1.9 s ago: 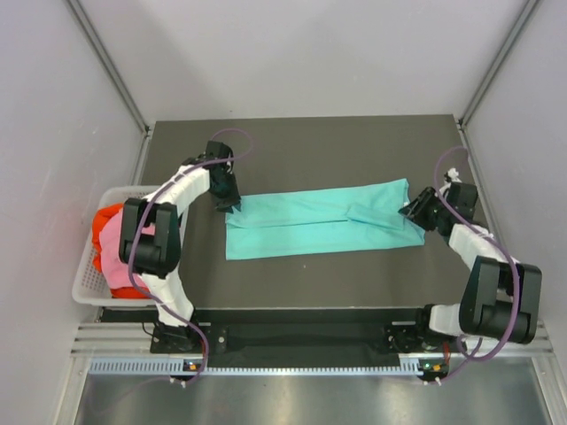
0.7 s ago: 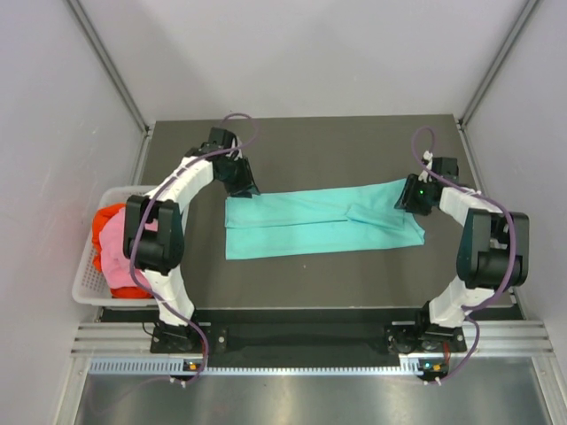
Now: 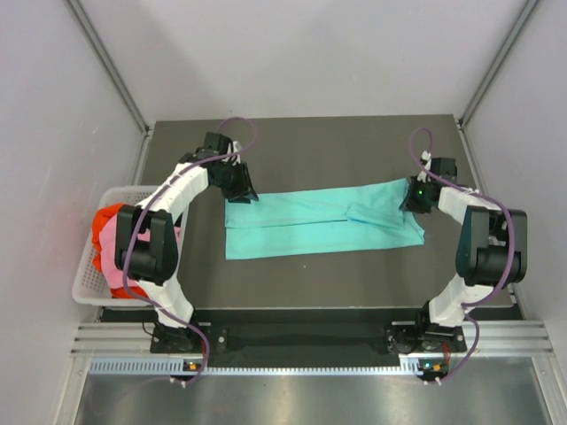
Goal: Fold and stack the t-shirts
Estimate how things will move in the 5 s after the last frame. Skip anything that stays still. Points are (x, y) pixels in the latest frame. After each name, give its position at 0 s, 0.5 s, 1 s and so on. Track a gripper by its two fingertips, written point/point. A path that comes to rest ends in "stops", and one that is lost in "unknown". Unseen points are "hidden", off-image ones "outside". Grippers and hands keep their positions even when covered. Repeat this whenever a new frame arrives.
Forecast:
robot's left gripper: (251, 202)/(258, 199) (251, 204)/(258, 201) (251, 204)/(257, 202) (250, 206)/(257, 203) (252, 210)/(259, 208) (254, 214)/(261, 211) (254, 214)/(261, 212) (255, 215)/(261, 212) (262, 218)/(268, 216) (285, 220)/(291, 217) (306, 219)/(311, 217)
robot's right gripper: (401, 208)/(401, 208) (404, 207)/(404, 207) (403, 212)/(403, 212) (403, 218)/(404, 219) (381, 209)/(391, 210) (365, 216)/(378, 216) (362, 218)/(375, 218) (362, 231)/(376, 232) (364, 222)/(371, 222) (359, 232)/(364, 232) (387, 242)/(395, 246)

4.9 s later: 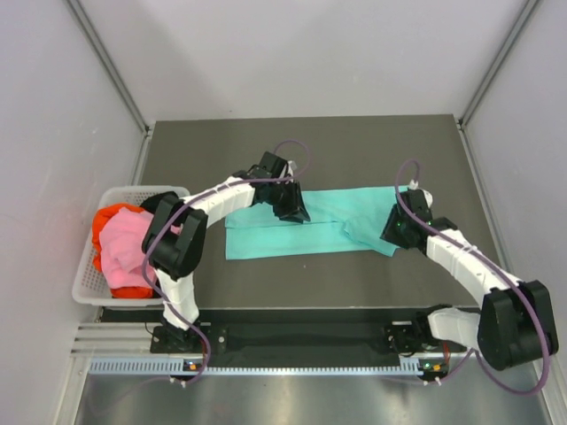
robot's left gripper: (303, 221)/(309, 219) (328, 216)/(333, 214) (314, 217)/(319, 215) (313, 217)/(318, 215) (313, 216)/(318, 214) (309, 214)/(314, 213) (316, 218)/(320, 217) (349, 237)/(349, 237) (362, 219)/(362, 219) (352, 218)/(352, 218) (326, 196)/(328, 196)
robot's right gripper: (384, 236)/(391, 239) (392, 252)/(398, 257) (393, 253)/(393, 253) (397, 238)/(397, 238) (402, 231)/(402, 231) (404, 218)/(405, 219) (404, 213)/(405, 213) (397, 225)/(397, 225) (396, 221)/(396, 221) (393, 228)/(393, 228) (407, 184)/(415, 188)

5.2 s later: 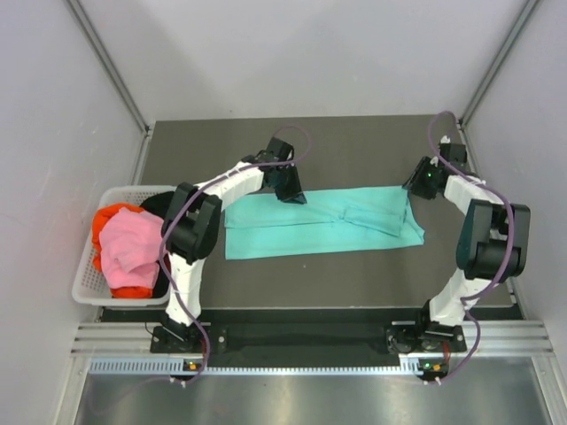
turquoise t-shirt: (325, 221) (325, 220) (334, 206) (340, 196) (339, 197) (329, 203) (320, 214) (319, 217) (324, 214) (330, 210) (335, 208)
robot's left gripper: (305, 203)/(306, 202) (291, 210)/(293, 210) (277, 191)/(283, 189) (252, 194)/(262, 192) (254, 198)/(262, 197) (249, 213)/(249, 213) (240, 240)/(240, 240) (242, 247)/(242, 247) (248, 233)/(256, 231) (268, 241)/(277, 240) (274, 255)/(274, 255)
robot's right gripper: (405, 187)/(411, 191) (402, 189)/(402, 189) (400, 161)/(400, 161) (398, 145)/(403, 149) (413, 142)/(420, 148) (407, 187)/(416, 194) (403, 186)/(410, 192) (403, 177)/(403, 177) (402, 149)/(402, 149) (400, 153)/(407, 158) (398, 168)/(407, 174)

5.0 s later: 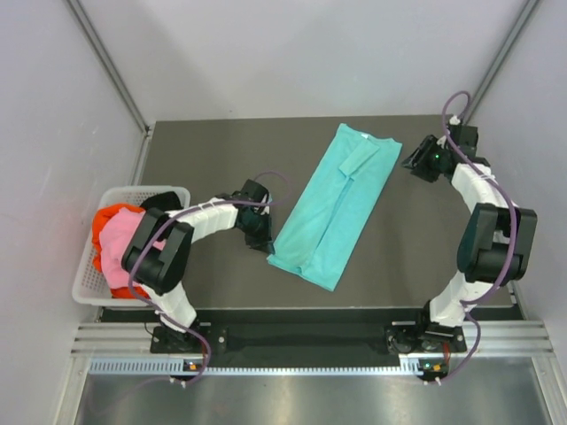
turquoise t-shirt: (335, 206) (330, 227) (330, 228) (331, 222) (332, 216) (335, 206) stops
robot's left gripper: (274, 253)/(274, 253) (274, 287)/(274, 287) (268, 273)/(277, 271) (277, 255)/(286, 254) (281, 244)/(291, 243) (273, 237)/(284, 236) (298, 248)/(307, 248) (299, 272)/(306, 273) (291, 274)/(300, 274) stops
robot's right gripper: (401, 165)/(410, 172) (375, 168)/(383, 172) (371, 160)/(379, 164) (373, 156)/(382, 160) (373, 156)/(373, 156) (363, 132)/(365, 134) (387, 151)/(393, 156) (378, 226)/(384, 229) (367, 257)/(374, 260) (360, 271)/(368, 274) (367, 274)/(375, 277)

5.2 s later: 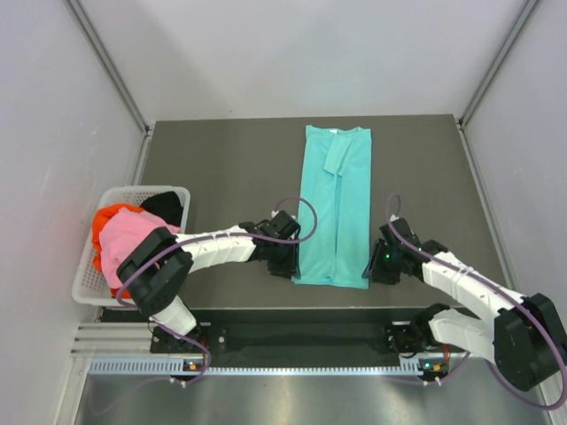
turquoise t-shirt: (335, 207) (335, 205) (335, 197) (336, 188) (335, 179) (335, 174) stops
robot's left gripper: (291, 277)/(300, 277) (295, 279)/(295, 279) (305, 270)/(305, 270) (307, 218)/(307, 218) (312, 178)/(312, 178) (304, 171)/(304, 171) (309, 166)/(309, 166) (307, 164)/(310, 163) (288, 165)/(298, 161) (293, 204)/(302, 202) (296, 205)/(299, 205)
robot's right gripper: (364, 275)/(373, 279) (367, 282)/(368, 283) (367, 269)/(367, 269) (363, 223)/(363, 223) (365, 185)/(365, 185) (365, 174)/(365, 174) (366, 169)/(366, 169) (365, 167)/(368, 168) (369, 165)/(380, 169) (367, 211)/(378, 215) (362, 215)/(370, 218)

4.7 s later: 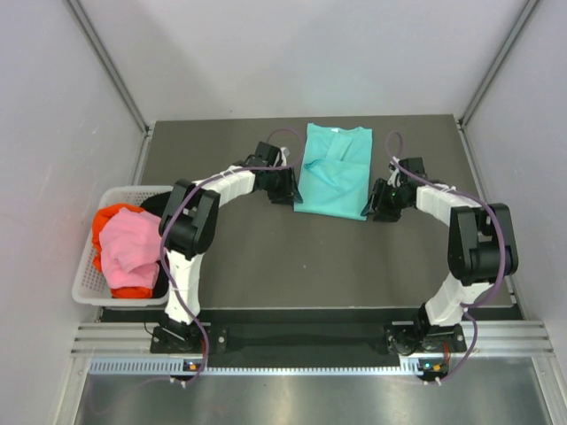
turquoise t-shirt: (335, 172) (335, 173) (332, 194) (335, 206) stops
robot's left gripper: (293, 203)/(302, 201) (298, 207)/(298, 207) (297, 238)/(297, 238) (288, 250)/(294, 249) (300, 221)/(303, 220) (300, 202)/(302, 201) (299, 199)/(302, 199) (301, 198)/(303, 197) (286, 186)/(298, 184) (285, 258)/(298, 254) (290, 251)/(302, 245)
robot's right gripper: (362, 214)/(373, 218) (365, 217)/(365, 217) (373, 242)/(373, 242) (376, 257)/(380, 259) (378, 248)/(384, 250) (377, 241)/(383, 244) (364, 208)/(368, 210) (362, 209)/(366, 210) (372, 203)/(381, 208) (375, 252)/(384, 261) (371, 251)/(377, 259)

